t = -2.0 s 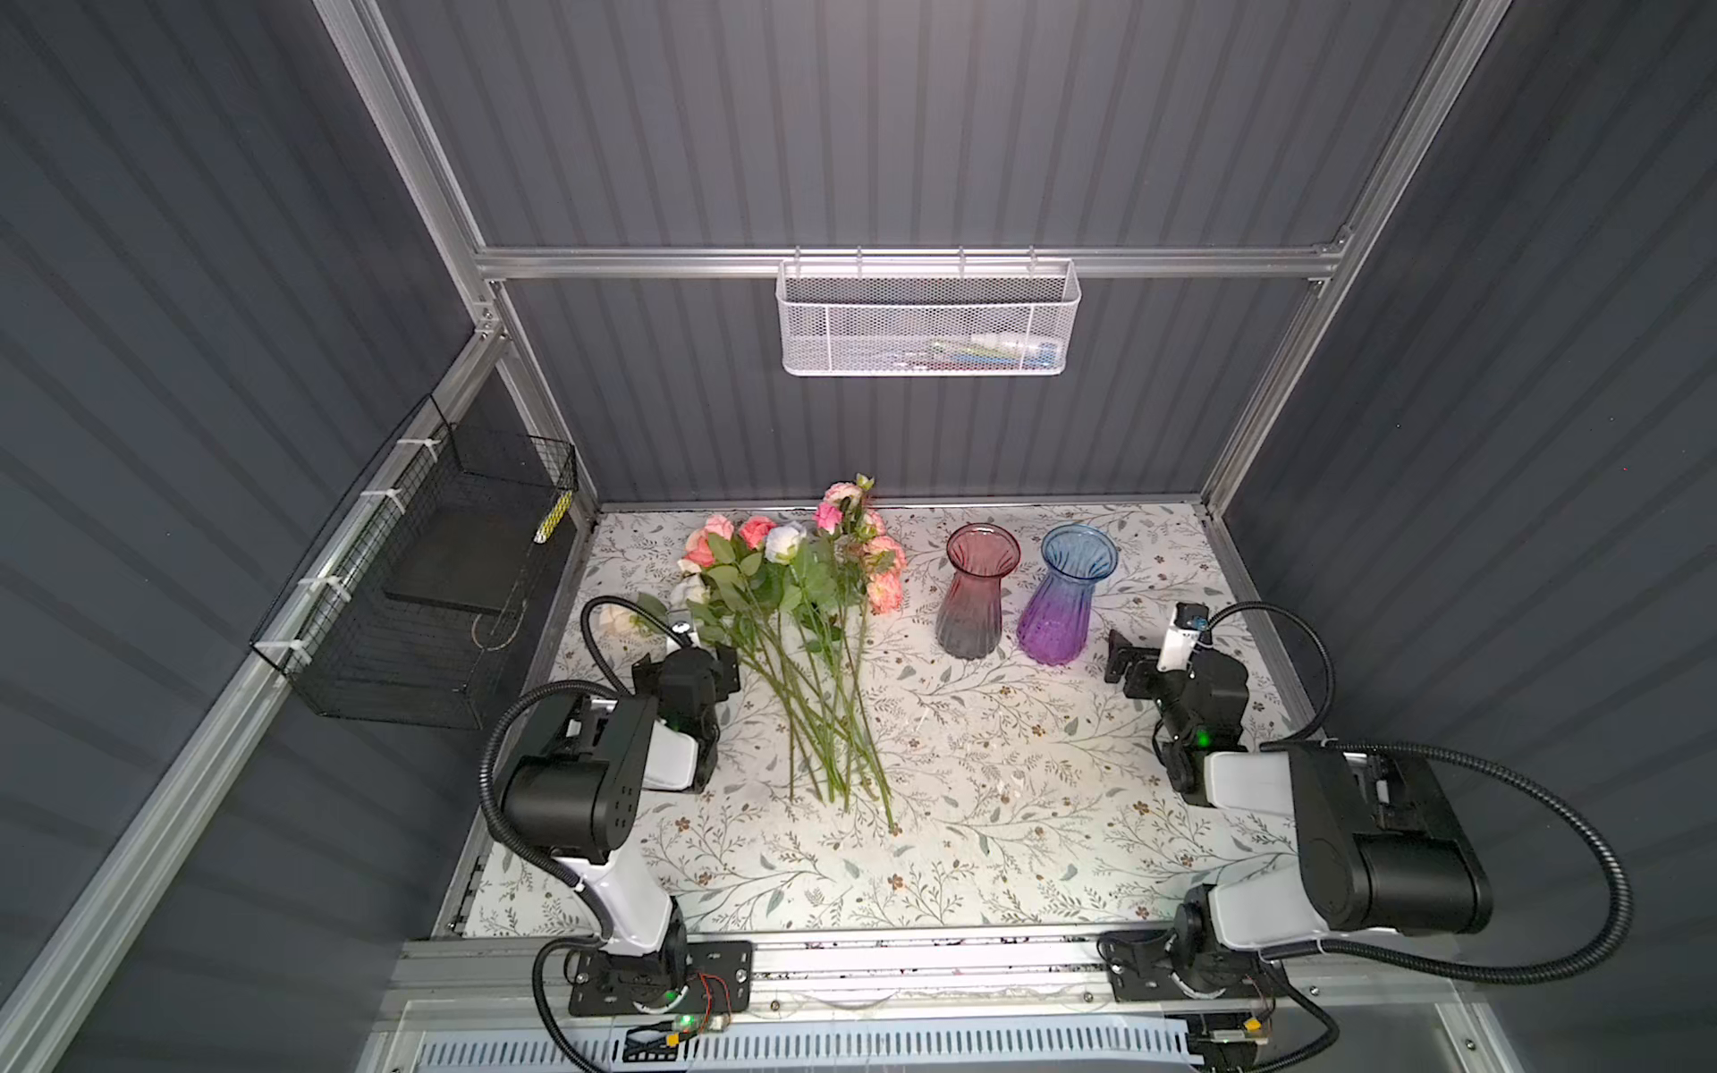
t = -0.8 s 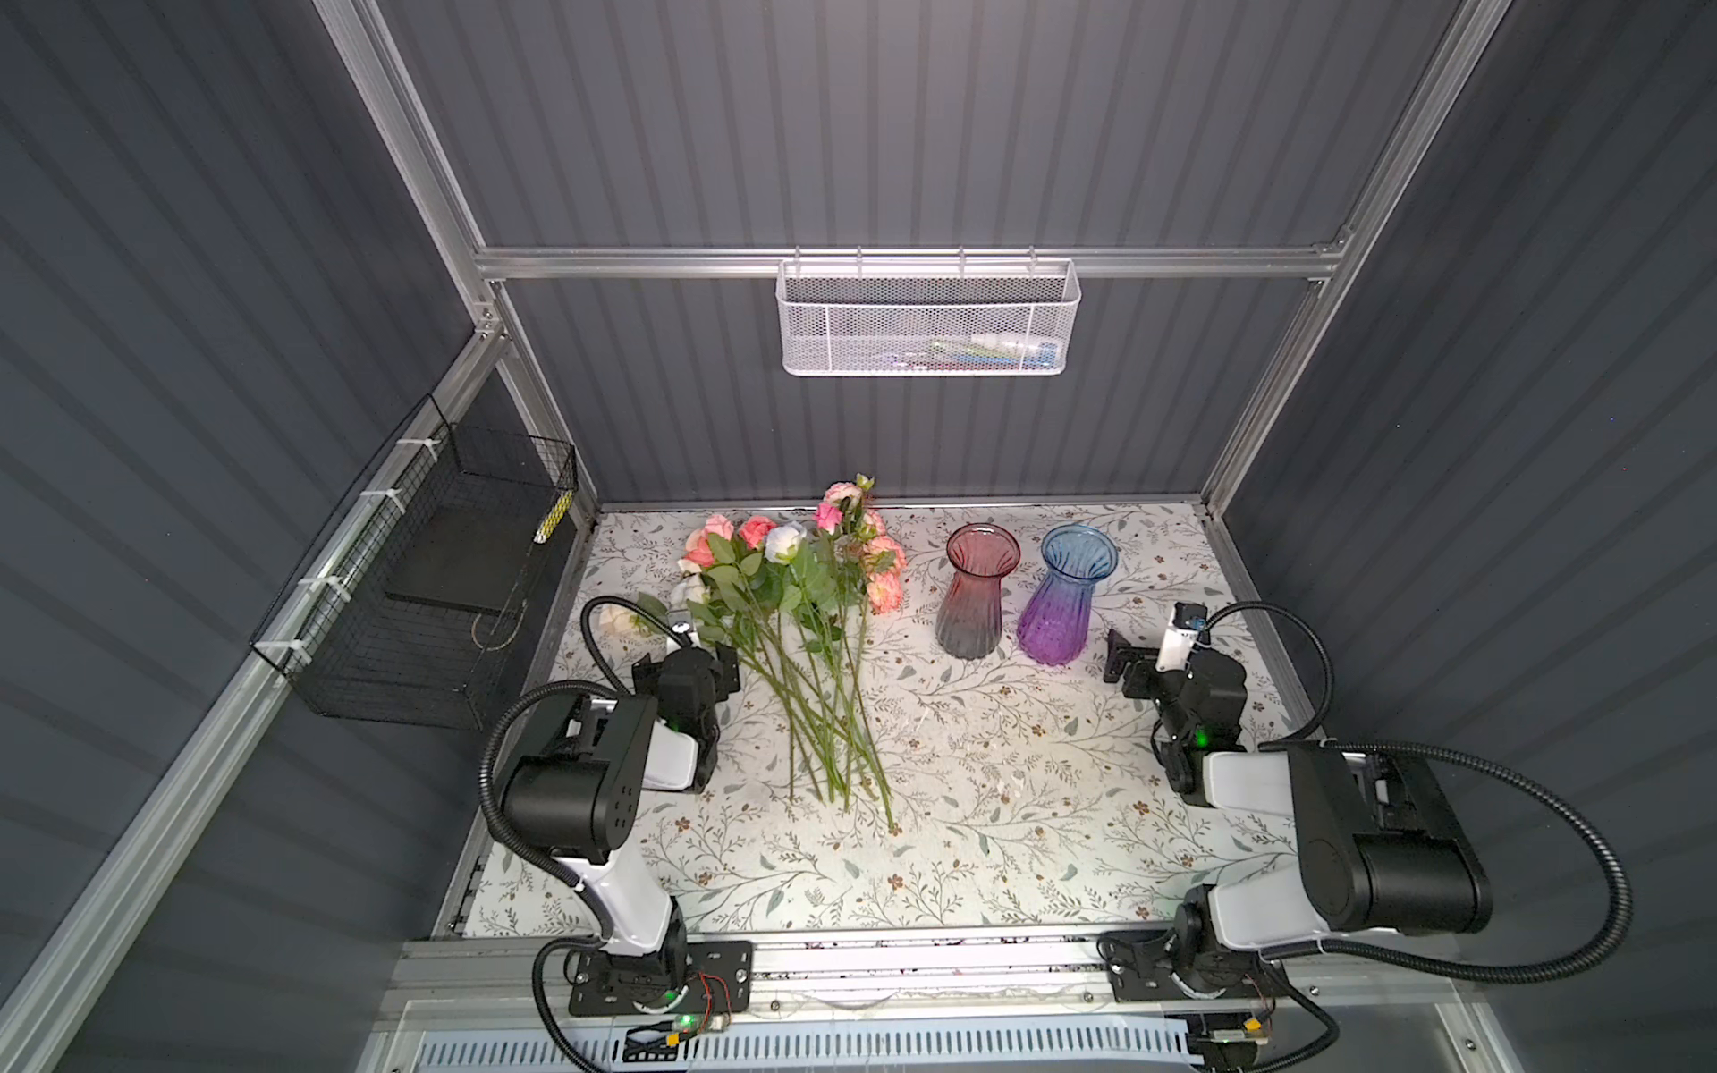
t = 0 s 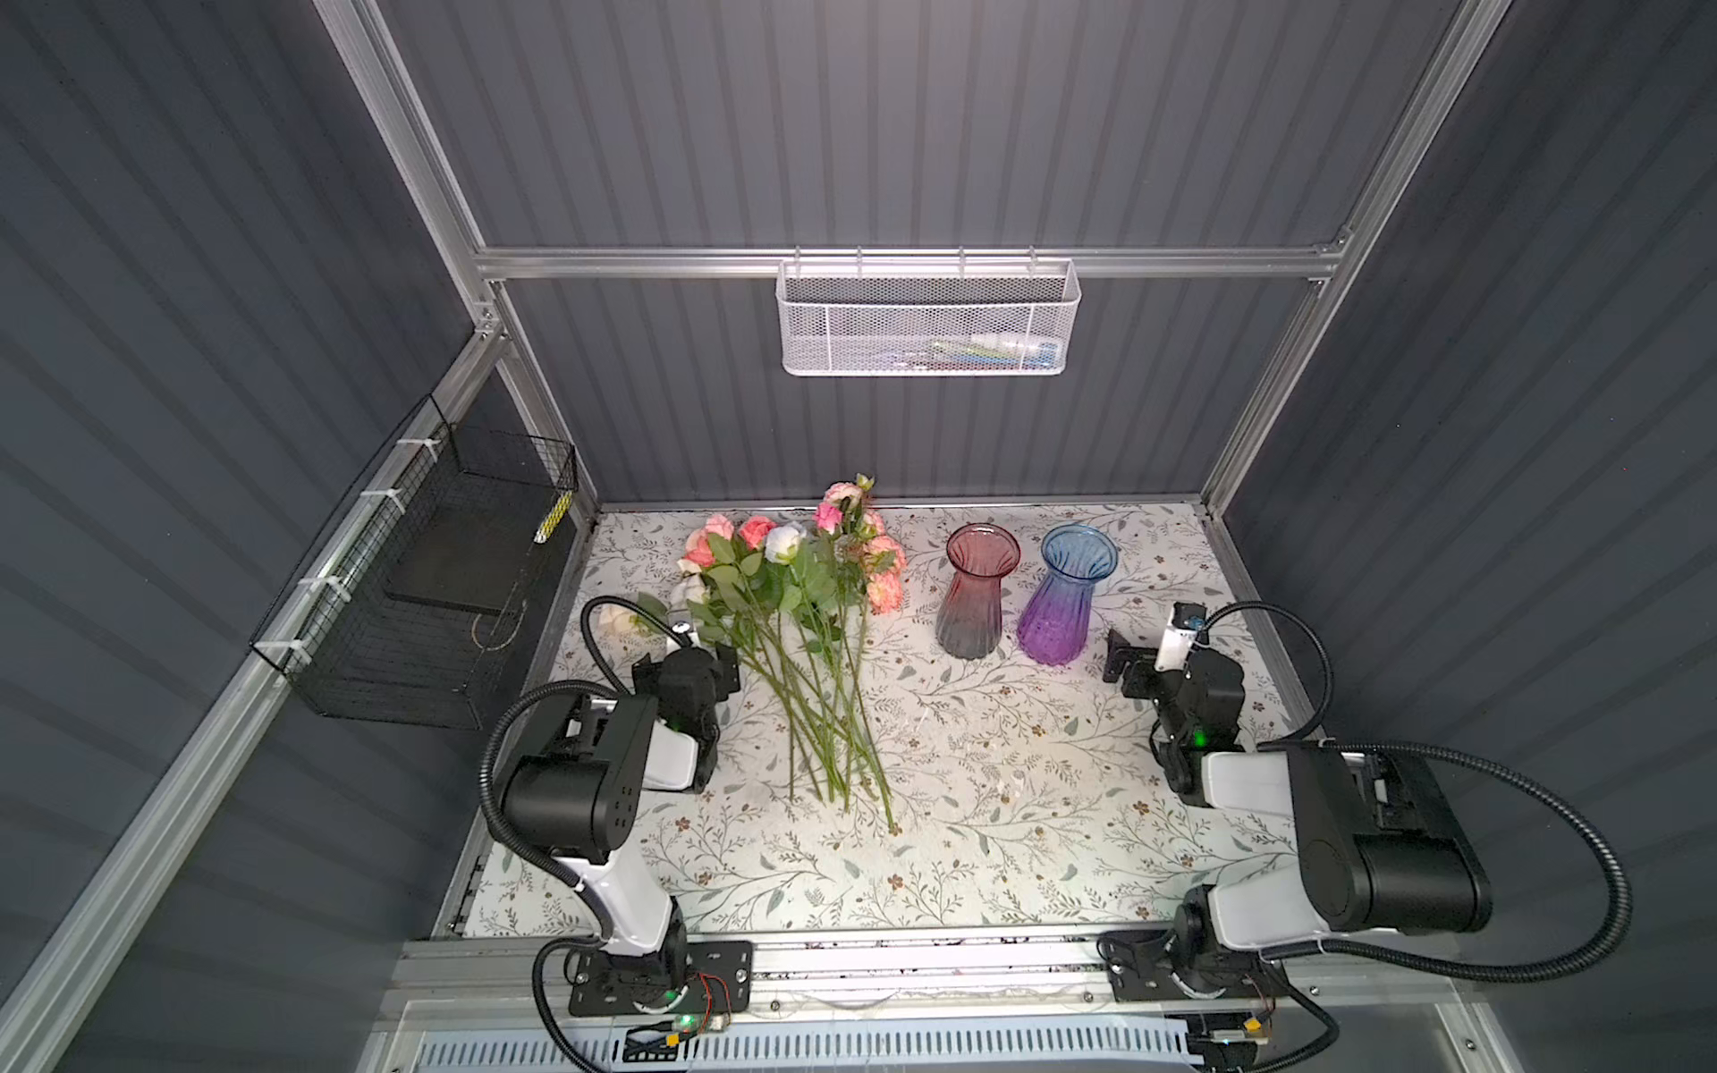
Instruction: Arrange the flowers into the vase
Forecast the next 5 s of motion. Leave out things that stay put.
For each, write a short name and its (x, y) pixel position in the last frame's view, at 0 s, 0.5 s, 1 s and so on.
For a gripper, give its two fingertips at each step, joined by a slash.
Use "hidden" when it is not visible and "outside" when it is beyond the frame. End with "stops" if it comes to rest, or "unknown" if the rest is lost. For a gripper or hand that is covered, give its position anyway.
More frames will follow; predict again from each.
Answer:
blue and purple glass vase: (1065, 593) (1065, 593) (1065, 593) (1065, 593) (1065, 593) (1065, 593) (1065, 593) (1065, 594) (1064, 603) (1052, 640) (991, 692)
robot's left gripper: (652, 656)/(716, 645) (652, 656)/(716, 645) (649, 658)/(714, 647) (584, 581)/(657, 544) (605, 640)/(668, 597) (690, 658)/(742, 619) (724, 670)/(770, 635) (729, 670)/(774, 638) (726, 674)/(773, 642) (729, 673)/(774, 642) (750, 682)/(791, 655)
robot's right gripper: (1115, 627)/(1179, 628) (1116, 627)/(1179, 629) (1127, 622)/(1192, 628) (1229, 522)/(1297, 561) (1192, 564)/(1216, 581) (1144, 539)/(1170, 555) (1100, 542)/(1122, 555) (1096, 555)/(1104, 560) (1100, 567)/(1105, 570) (1083, 613)/(1088, 615) (1015, 666)/(1020, 667)

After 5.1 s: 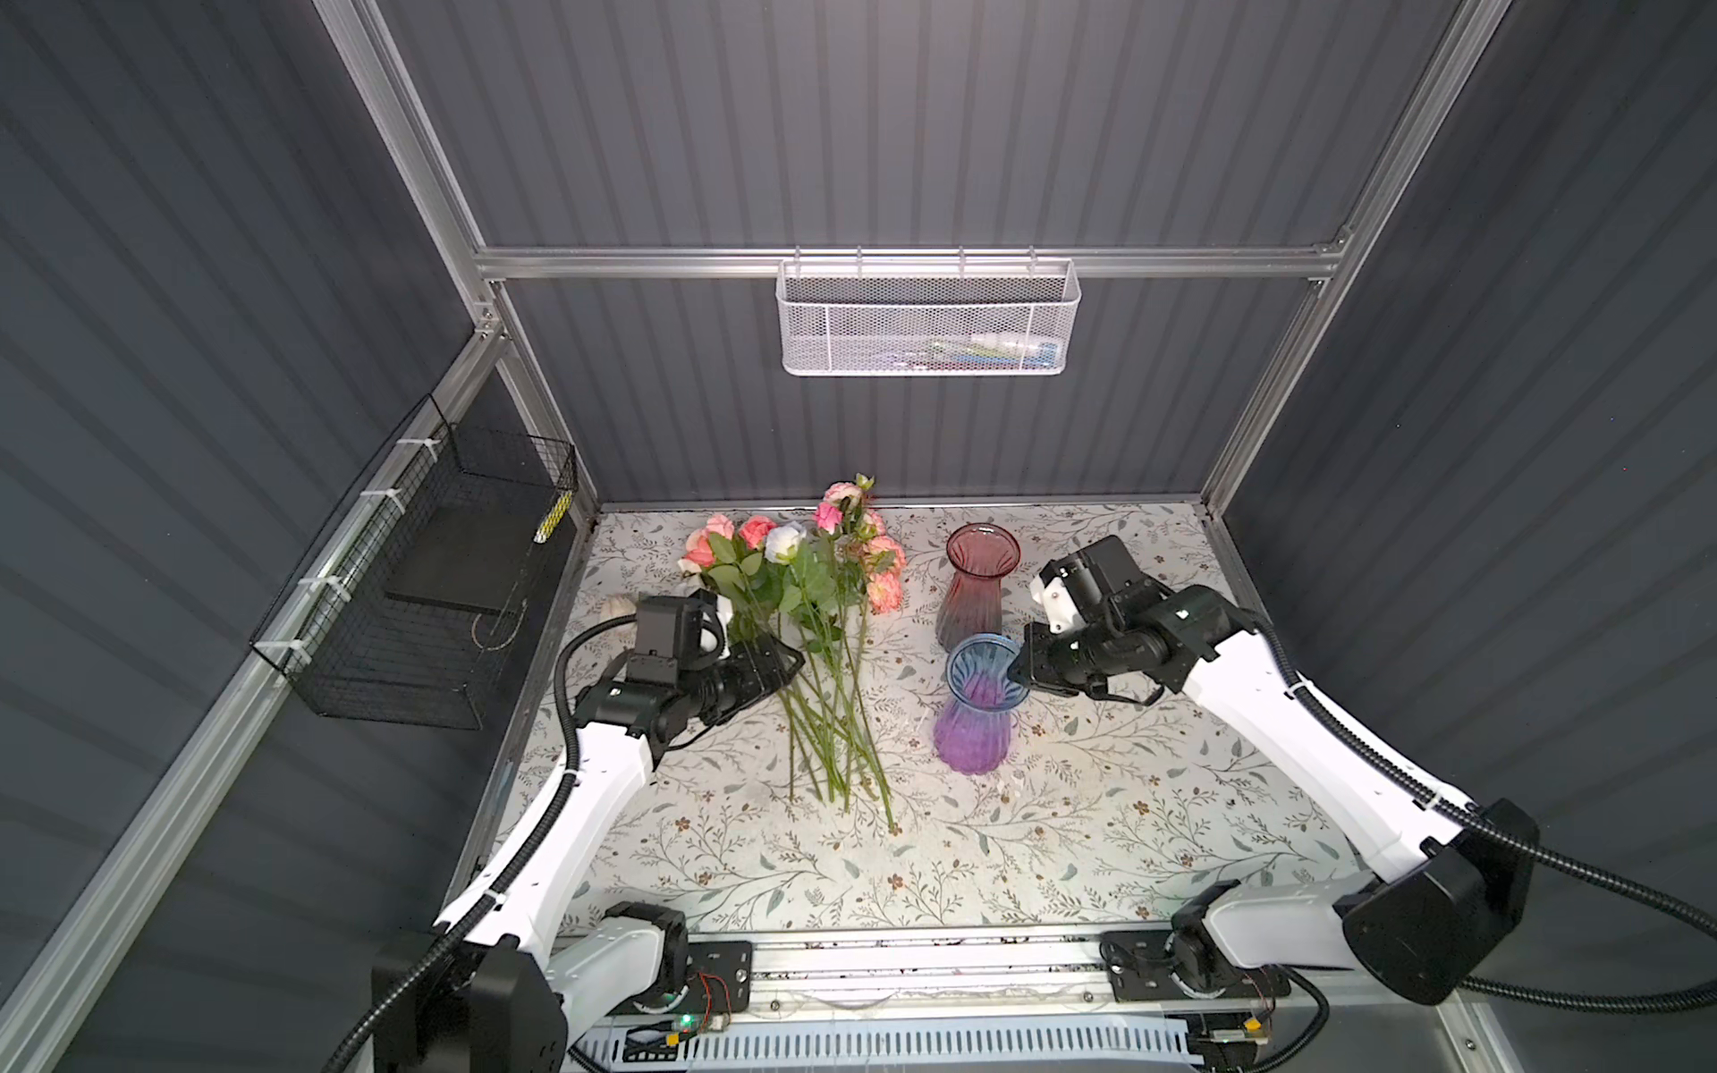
hot pink rose: (842, 622) (842, 622) (842, 622) (842, 622) (846, 621) (851, 606) (843, 523) (818, 424) (948, 395) (1018, 462) (1034, 552)
robot's left gripper: (761, 685)/(804, 659) (785, 669)/(827, 648) (831, 640)/(854, 634) (838, 635)/(858, 633) (840, 629)/(850, 628) (849, 625)/(851, 625) (843, 548)/(846, 548) (842, 470)/(844, 471) (986, 459)/(989, 461) (1017, 474)/(1019, 476) (1025, 593)/(1027, 595)
robot's right gripper: (1007, 668)/(1012, 669) (990, 653)/(1014, 658) (1061, 644)/(1094, 646) (1072, 671)/(1102, 673) (1083, 673)/(1112, 676) (1086, 673)/(1114, 675) (1058, 669)/(1105, 669) (1039, 679)/(1074, 663) (1050, 681)/(1086, 662) (1064, 687)/(1104, 670) (1056, 688)/(1098, 674)

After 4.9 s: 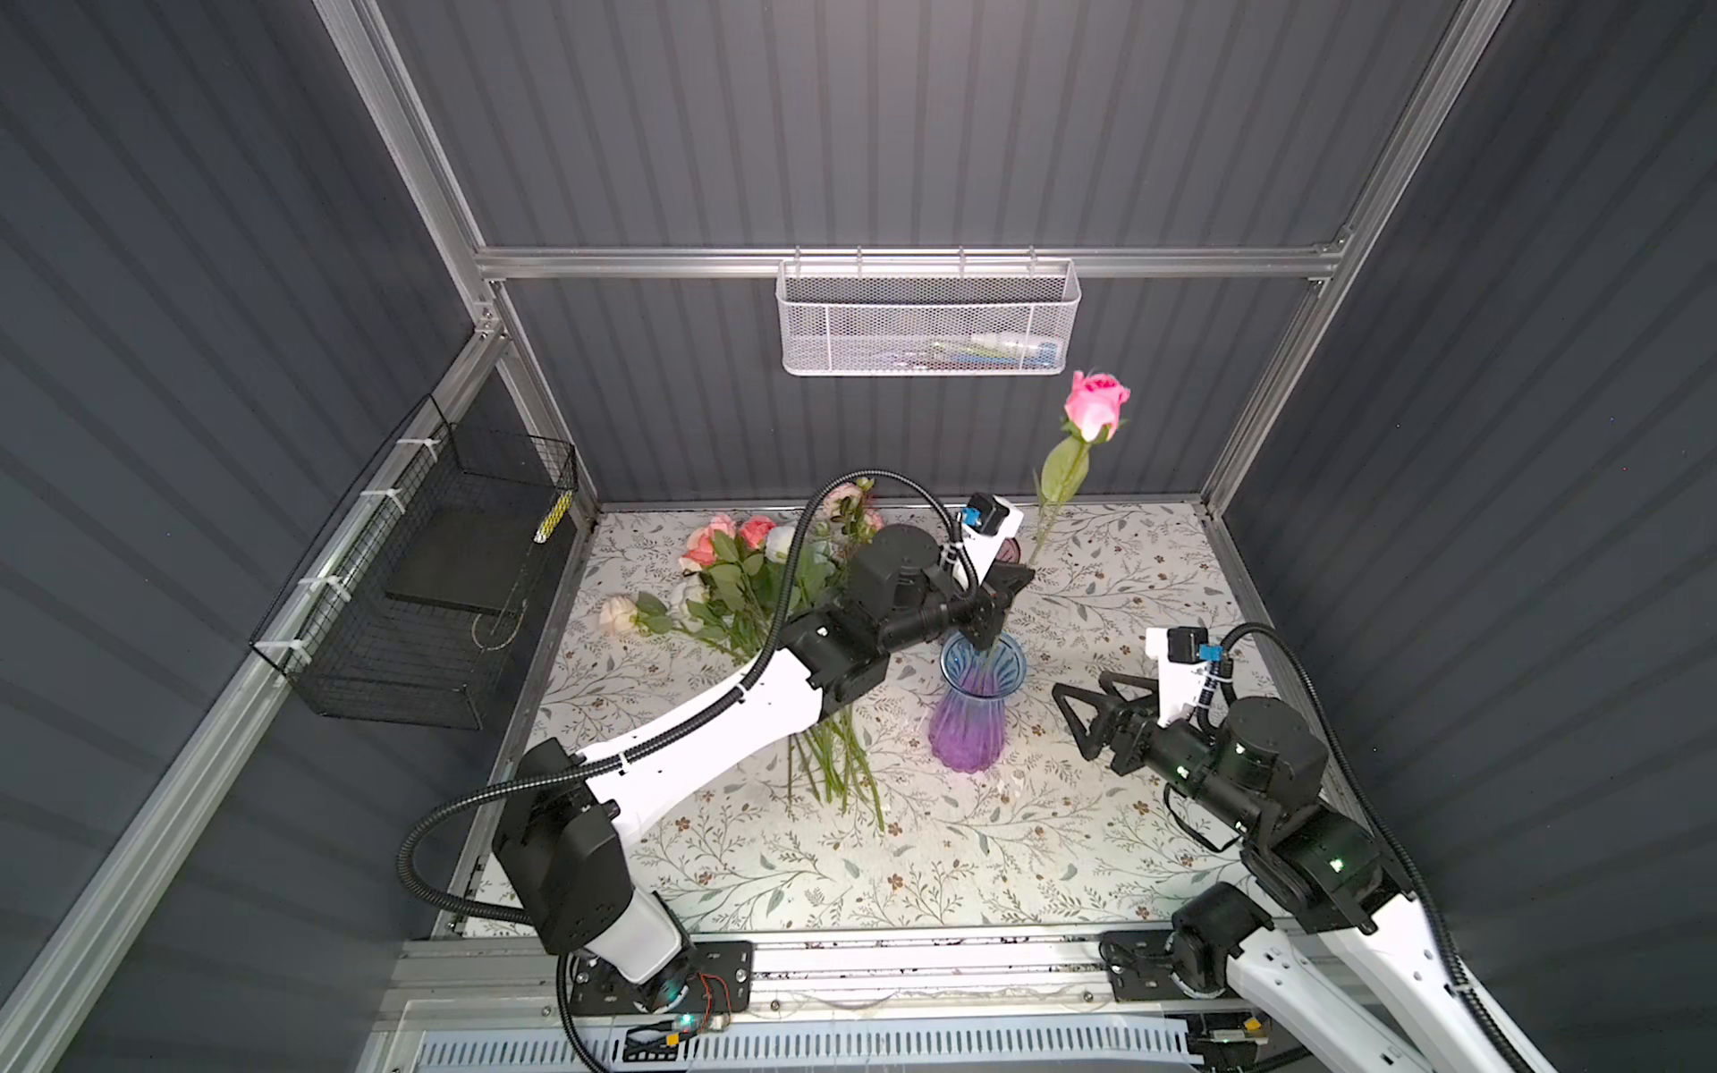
hot pink rose: (1036, 542) (1026, 576) (1015, 574) stops
pale pink rose: (765, 633) (765, 633) (765, 633) (765, 633) (765, 633) (765, 633) (765, 633) (767, 633) (767, 633) (773, 630) (757, 570)
robot's left gripper: (1028, 571)/(1030, 573) (1008, 607)/(1018, 615) (985, 589)/(1003, 604) (842, 621)/(896, 635) (766, 658)/(789, 650) (774, 638)/(791, 632) (767, 641)/(783, 636) (770, 633)/(777, 631) (769, 631)/(775, 630) (774, 632)/(777, 631) (766, 591)/(768, 590)

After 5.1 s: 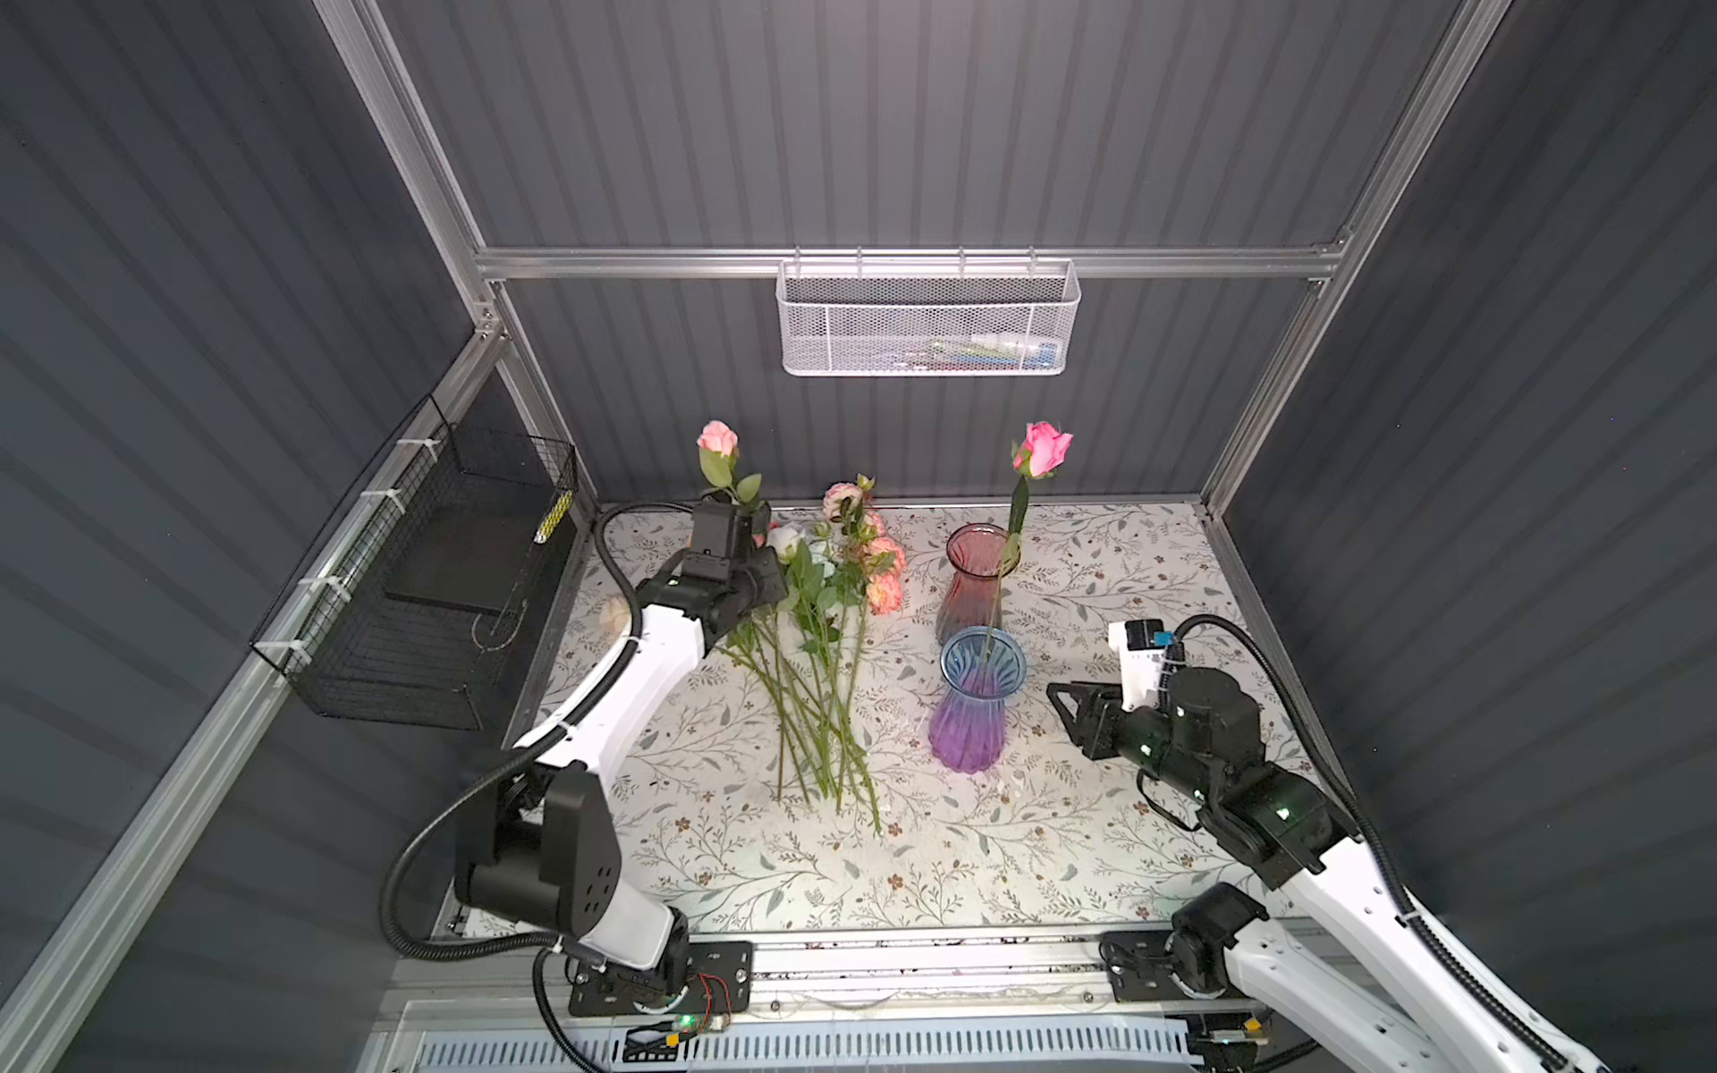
pale pink rose: (754, 558) (730, 444) (806, 381) (995, 452) (990, 548) (971, 574) stops
robot's left gripper: (761, 573)/(763, 573) (756, 497)/(758, 497) (865, 425)/(867, 427) (1002, 479)/(1004, 480) (983, 581)/(995, 589) (936, 577)/(966, 597) (770, 599)/(804, 596) (803, 650)/(815, 646) (777, 652)/(791, 647) (788, 673)/(790, 671) (781, 648)/(783, 647)
robot's right gripper: (1050, 684)/(1069, 682) (1054, 672)/(1075, 668) (1066, 662)/(1087, 659) (1086, 669)/(1108, 666) (1074, 675)/(1097, 673) (1063, 675)/(1086, 673) (1062, 674)/(1083, 673) stops

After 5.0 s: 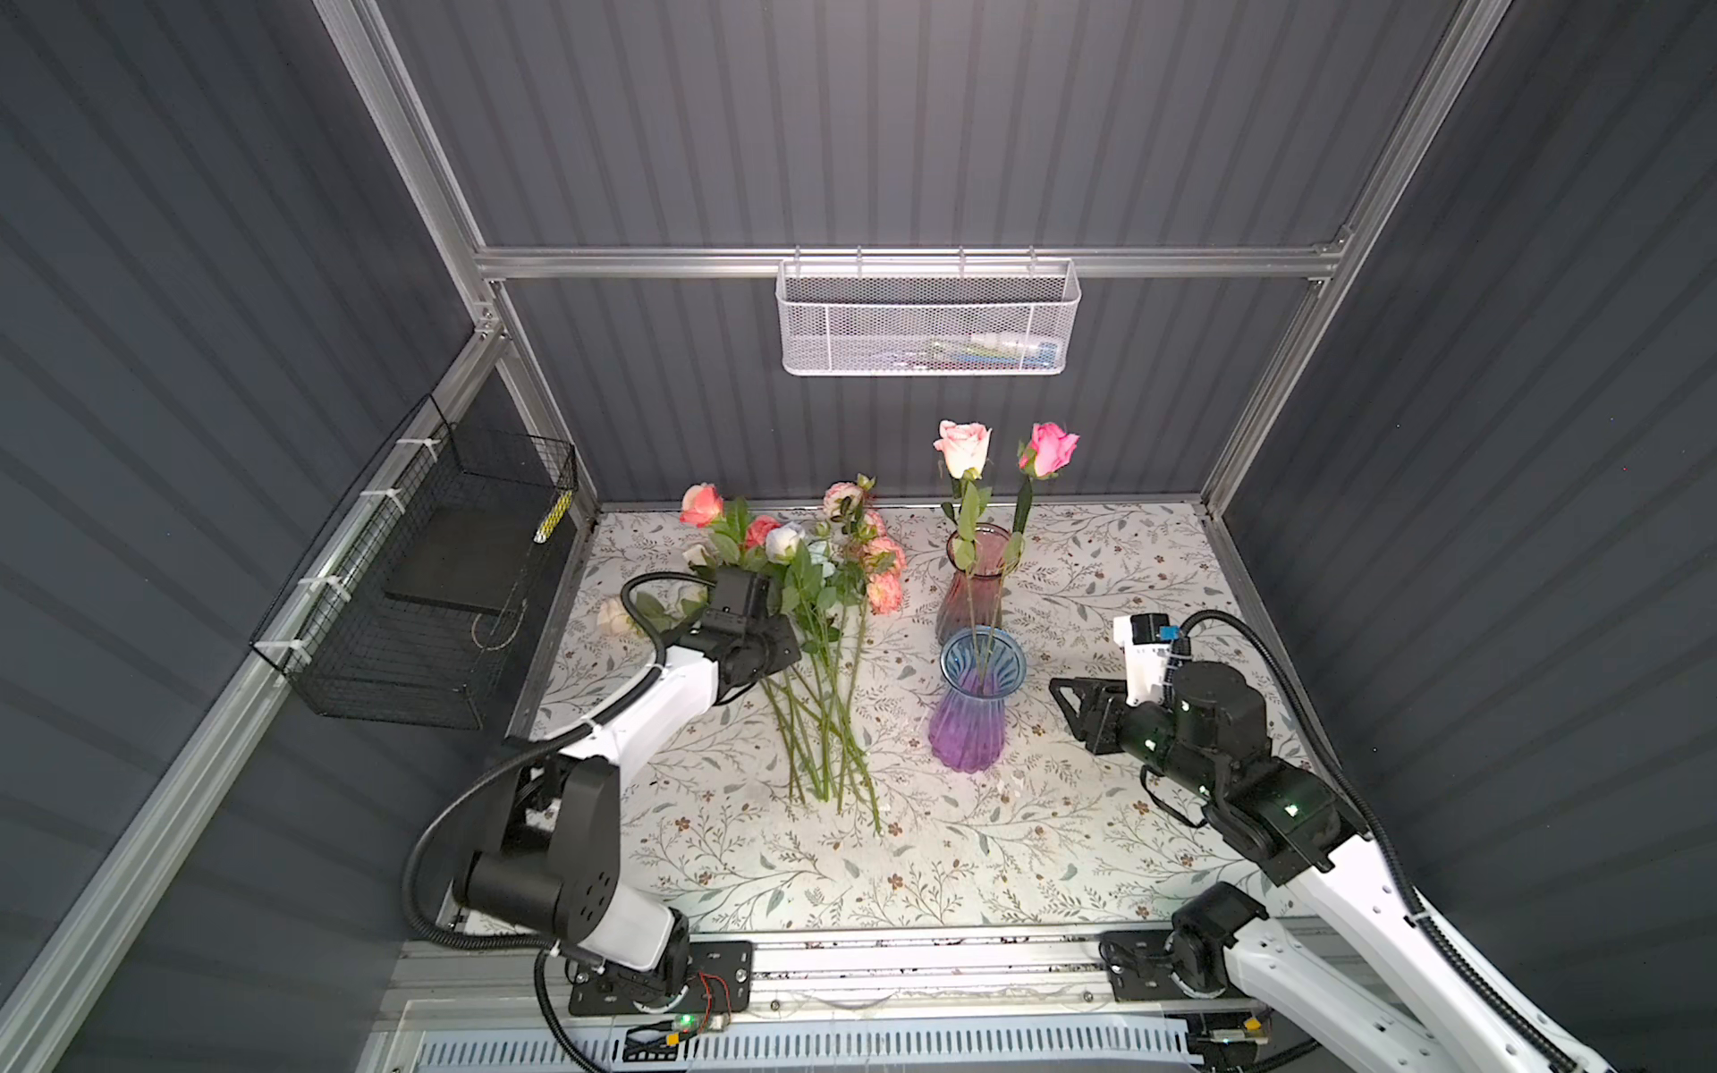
coral rose: (759, 625) (793, 546) (926, 510) (930, 512) (928, 512) (981, 435) (1090, 417) (1022, 550) (1011, 564) stops
robot's left gripper: (781, 648)/(783, 647) (783, 590)/(786, 590) (912, 631)/(915, 633) (918, 644)/(920, 646) (911, 637)/(918, 644) (811, 627)/(862, 656) (749, 631)/(807, 646) (772, 652)/(829, 664) (780, 650)/(839, 661) (741, 670)/(785, 660) (759, 665)/(788, 655)
robot's right gripper: (1052, 680)/(1071, 679) (1061, 642)/(1079, 638) (979, 624)/(998, 607) (926, 587)/(940, 576) (920, 580)/(922, 579) (963, 533)/(964, 532) (1077, 494)/(1079, 493) (1016, 599)/(1022, 598) (1012, 611)/(1025, 609) (1062, 639)/(1079, 637) (1065, 675)/(1081, 673)

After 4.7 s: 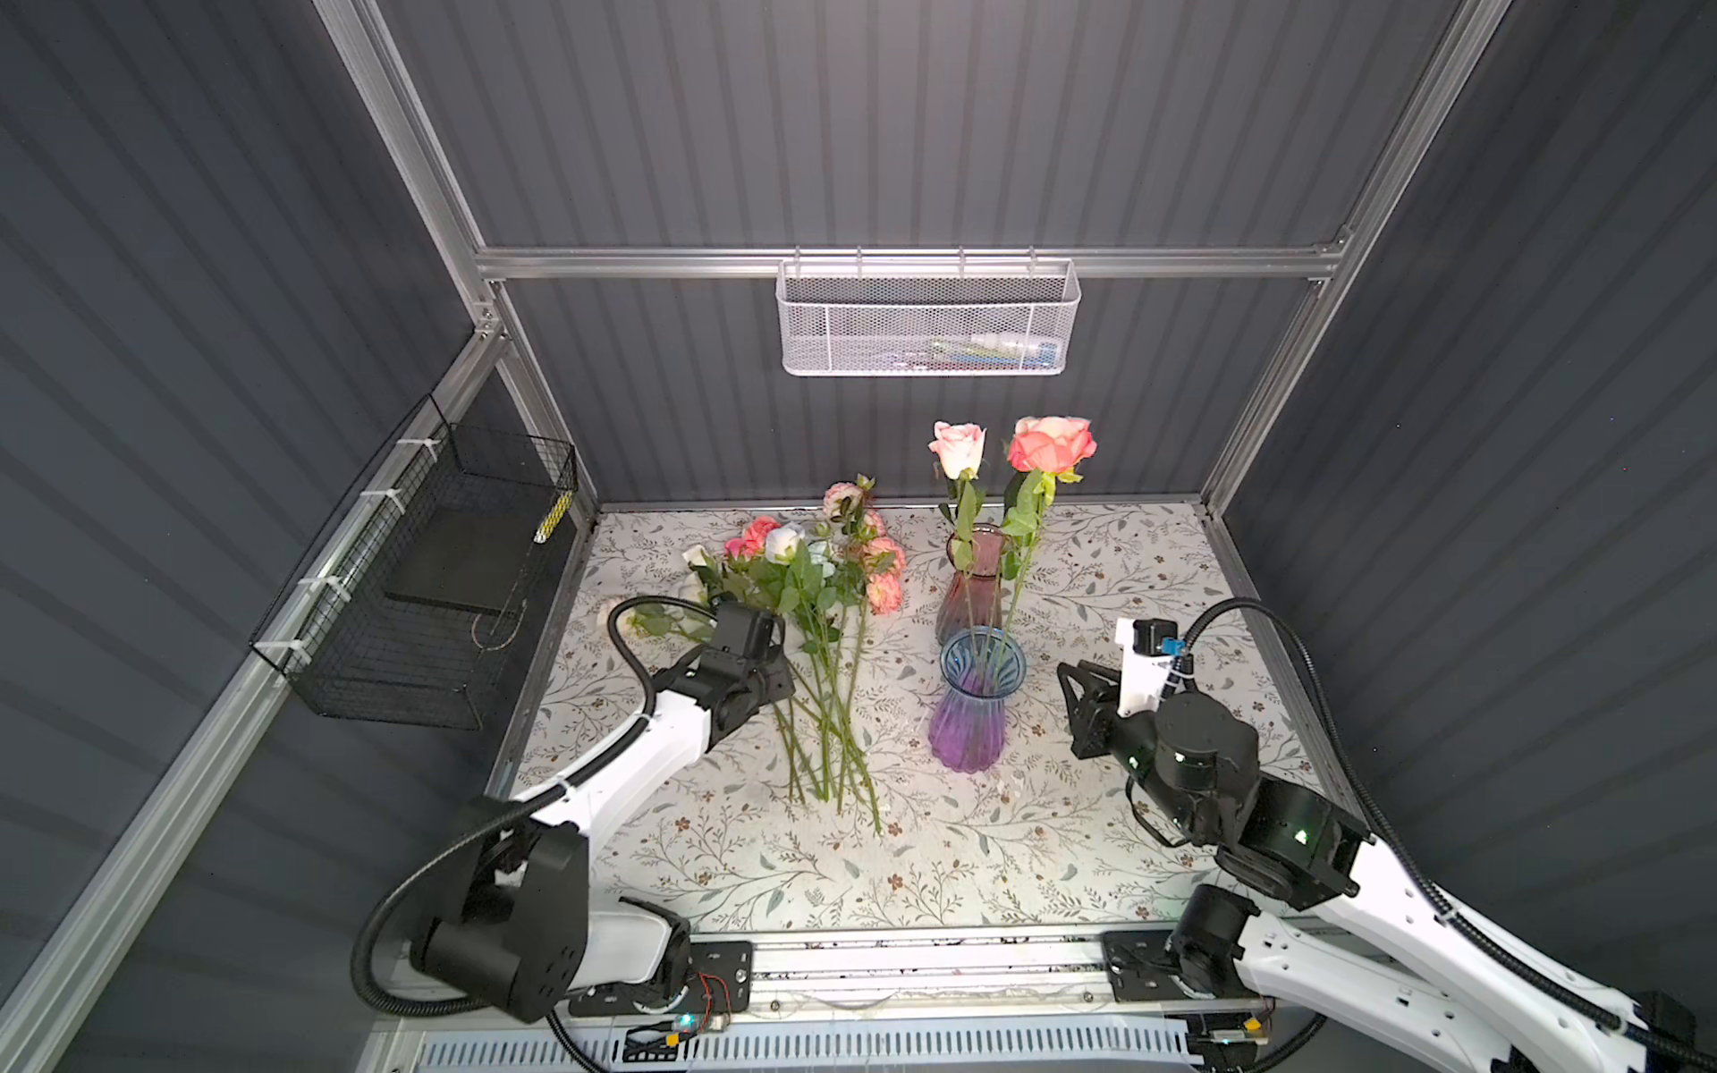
pink and white rose: (778, 644) (778, 644) (776, 644) (767, 621) (763, 562) (782, 534) (799, 585) (779, 557) (896, 514) (983, 538) (999, 552)
white rose: (757, 652) (757, 652) (757, 652) (755, 627) (758, 579) (777, 548) (810, 551) (834, 611) stops
robot's left gripper: (749, 679)/(784, 667) (761, 654)/(783, 648) (763, 672)/(773, 670) (758, 635)/(762, 634) (750, 590)/(753, 590) (791, 579)/(794, 579) (785, 618)/(789, 618) (767, 623)/(771, 623) (860, 581)/(863, 583) (949, 642)/(952, 645) (950, 647)/(953, 651)
robot's right gripper: (1061, 664)/(1078, 662) (1069, 681)/(1083, 679) (1080, 686)/(1093, 684) (1083, 686)/(1096, 684) (1079, 683)/(1095, 681) (1056, 664)/(1073, 659) (1052, 662)/(1069, 658) (1049, 661)/(1067, 656) (1018, 630)/(1037, 620) (981, 598)/(999, 584) (961, 589)/(963, 587)

